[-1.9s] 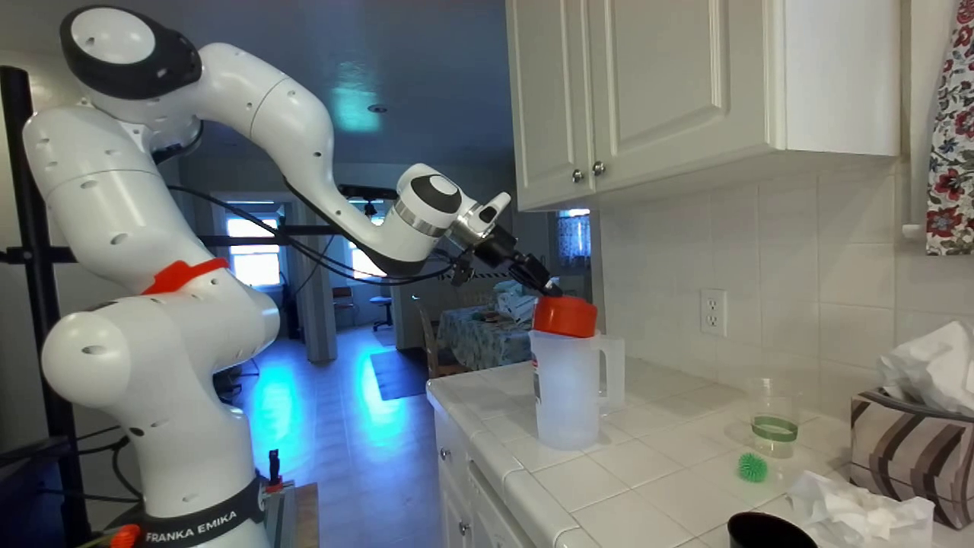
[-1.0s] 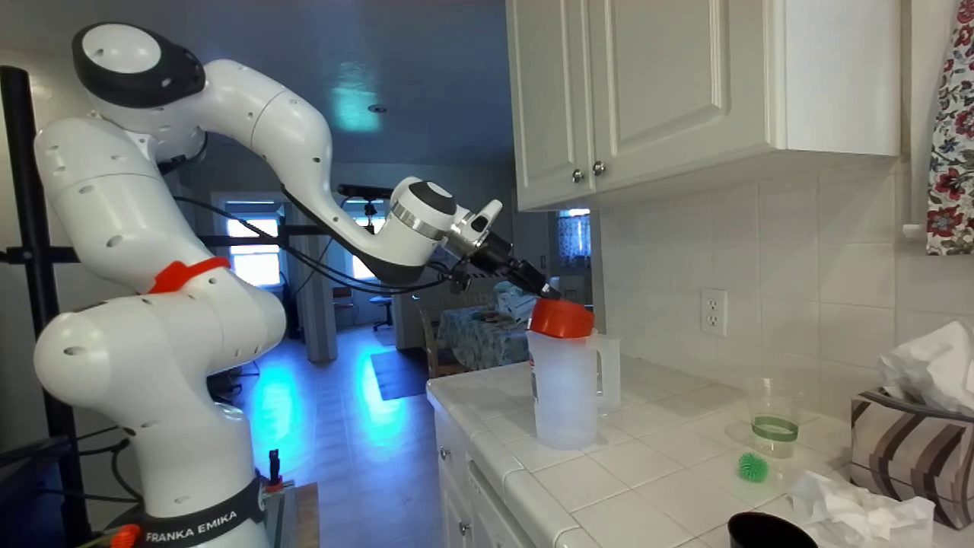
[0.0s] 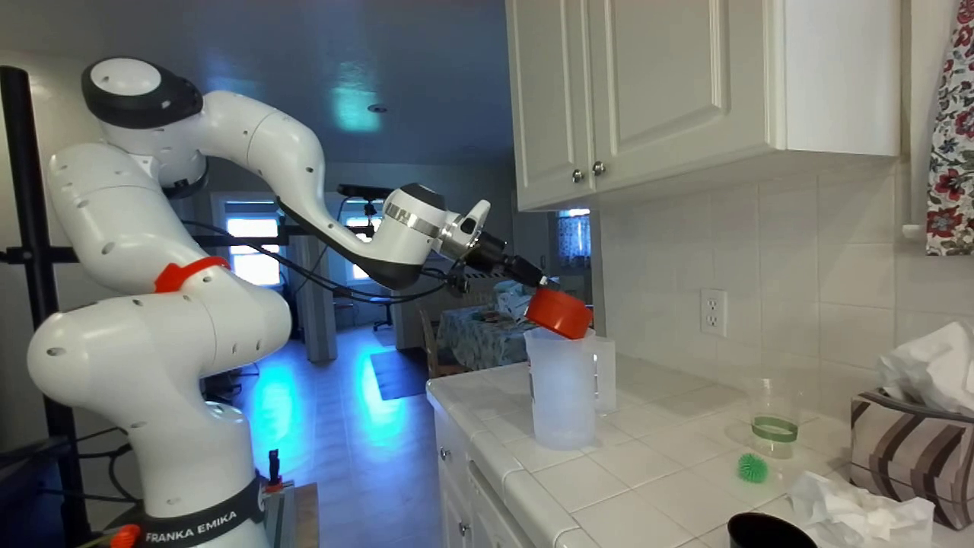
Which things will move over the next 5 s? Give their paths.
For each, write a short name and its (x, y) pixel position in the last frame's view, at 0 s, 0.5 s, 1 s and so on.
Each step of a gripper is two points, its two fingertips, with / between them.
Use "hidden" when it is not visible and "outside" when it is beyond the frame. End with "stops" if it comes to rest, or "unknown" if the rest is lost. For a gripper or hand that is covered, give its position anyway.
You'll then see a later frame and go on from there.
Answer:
gripper: (557, 287)/(554, 289) (558, 297)/(554, 298) (560, 301)/(555, 302) (562, 302)/(555, 303) (555, 304)/(549, 305) (542, 305)/(535, 305) (536, 306)/(530, 306) (540, 307)/(534, 307) (545, 306)/(539, 306) stops

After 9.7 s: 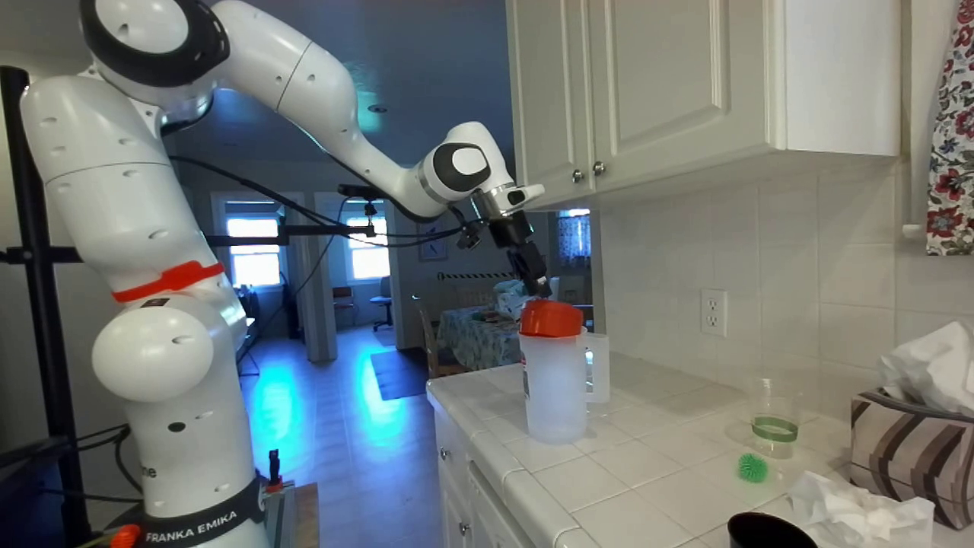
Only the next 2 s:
gripper: (548, 295)/(536, 293) (549, 292)/(537, 291) (544, 288)/(532, 288) (540, 278)/(528, 279) (540, 273)/(527, 275)

